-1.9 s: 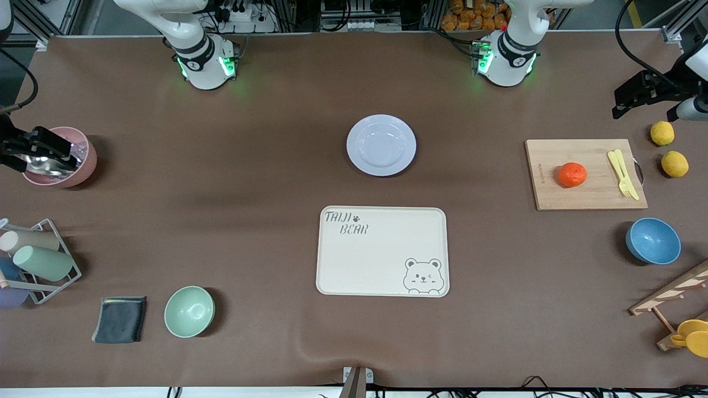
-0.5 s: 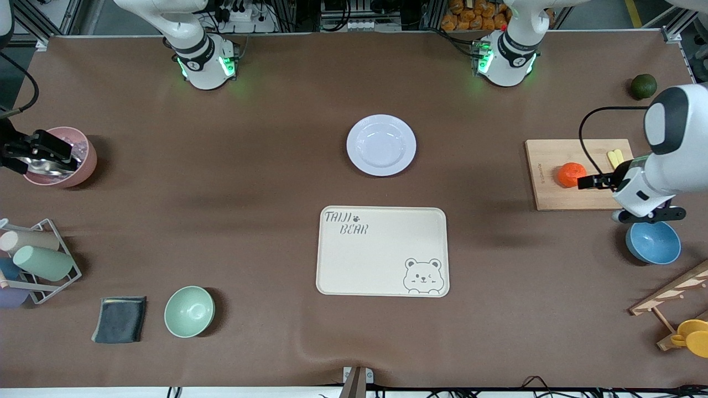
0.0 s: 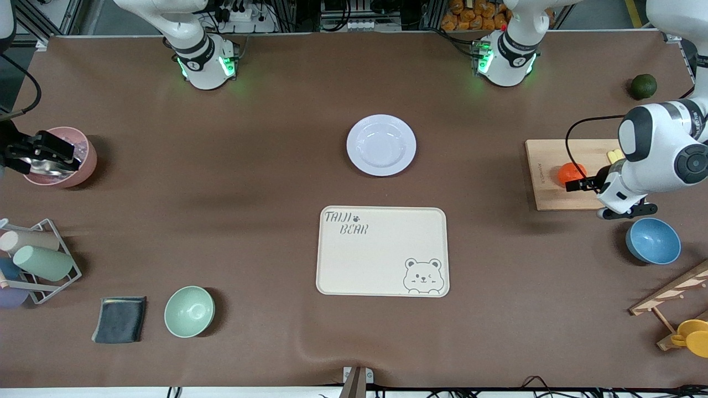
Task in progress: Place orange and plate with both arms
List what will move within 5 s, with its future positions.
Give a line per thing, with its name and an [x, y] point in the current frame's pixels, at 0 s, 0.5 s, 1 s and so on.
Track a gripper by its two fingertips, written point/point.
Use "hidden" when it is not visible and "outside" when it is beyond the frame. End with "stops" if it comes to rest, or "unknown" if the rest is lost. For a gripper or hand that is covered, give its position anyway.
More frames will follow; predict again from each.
robot's left gripper: [572, 187]/[603, 182] [565, 183]/[594, 178] [563, 180]/[593, 178] [558, 178]/[585, 175] [563, 180]/[585, 179] [554, 185]/[579, 184] [514, 177]/[539, 174] [456, 168]/[481, 163] [383, 162]/[406, 156] [367, 169]/[388, 163] [362, 159]/[381, 150]
robot's right gripper: [30, 170]/[76, 166] [33, 167]/[78, 164] [36, 164]/[80, 160] [36, 164]/[80, 160] [36, 164]/[80, 160] [36, 164]/[80, 160] [38, 166]/[82, 162] [39, 167]/[83, 164] [39, 167]/[82, 164] [40, 168]/[84, 165] [47, 169]/[89, 165]

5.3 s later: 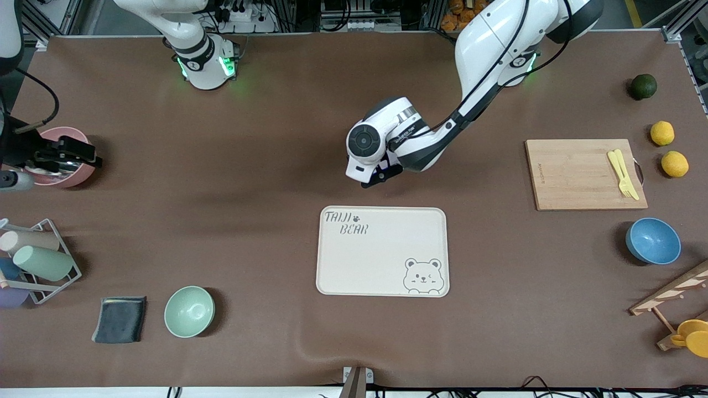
robot's left gripper: [363, 157]/[382, 148] [364, 157]/[387, 146] [368, 162]/[394, 149] [424, 192]/[456, 177] [463, 185]/[500, 175] [501, 174]/[543, 167] [534, 155]/[579, 155] [583, 121]/[633, 124] [588, 113]/[635, 116] [579, 113]/[626, 116] [579, 114]/[626, 116]
robot's right gripper: [61, 168]/[101, 164] [115, 182]/[144, 176] [167, 189]/[187, 180] [215, 202]/[229, 194] [253, 201]/[267, 194] [291, 194]/[305, 187] [308, 183]/[321, 176] [324, 174]/[338, 167] [337, 166]/[349, 160] [343, 160]/[353, 155] [344, 159]/[353, 154]

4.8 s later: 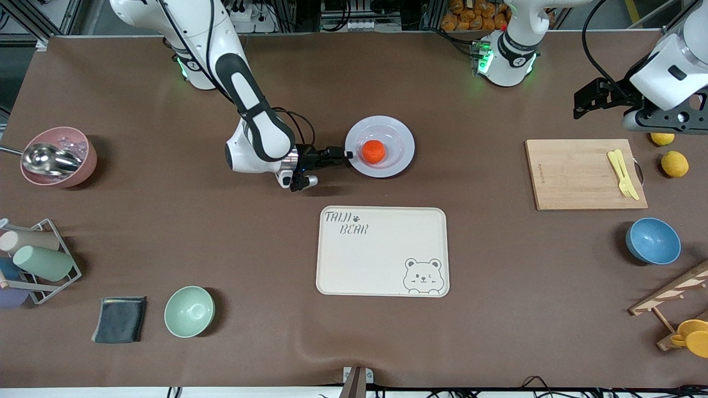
orange: [373, 151] [373, 151] [375, 151] [382, 152] [388, 157] [399, 156] [406, 159] [396, 206] [393, 242] [395, 251] [395, 251]
white plate: [379, 146] [379, 146] [381, 146] [384, 147] [386, 147] [389, 148] [395, 154] [387, 198] [384, 234] [386, 243] [386, 243]
robot's right gripper: [343, 159]/[353, 154] [346, 157]/[355, 153] [350, 155]/[352, 154] [352, 154]/[353, 154] [357, 152]/[357, 151] [361, 149]/[361, 149] [364, 154]/[364, 153] [354, 193]/[355, 193] [348, 233]/[348, 233] [352, 236]/[352, 236] [352, 237]/[355, 237]

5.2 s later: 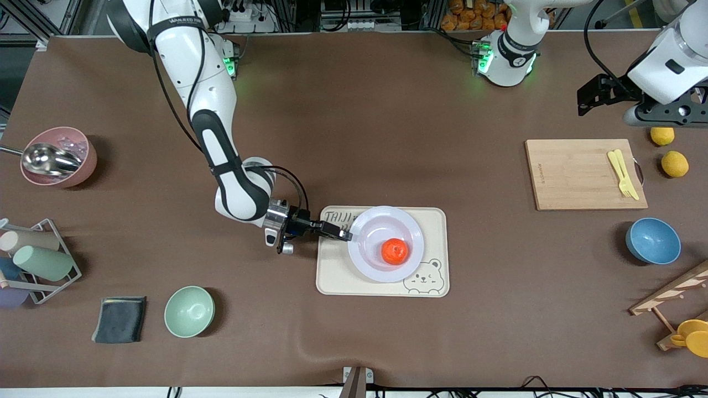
robot's right gripper: [350, 238]/[353, 237] [339, 238]/[344, 237] [317, 242]/[329, 245] [253, 252]/[271, 254] [201, 262]/[219, 254] [152, 245]/[177, 231] [114, 227]/[141, 212] [63, 229]/[103, 210] [36, 220]/[76, 195] [44, 170]/[89, 161] [30, 146]/[78, 138]

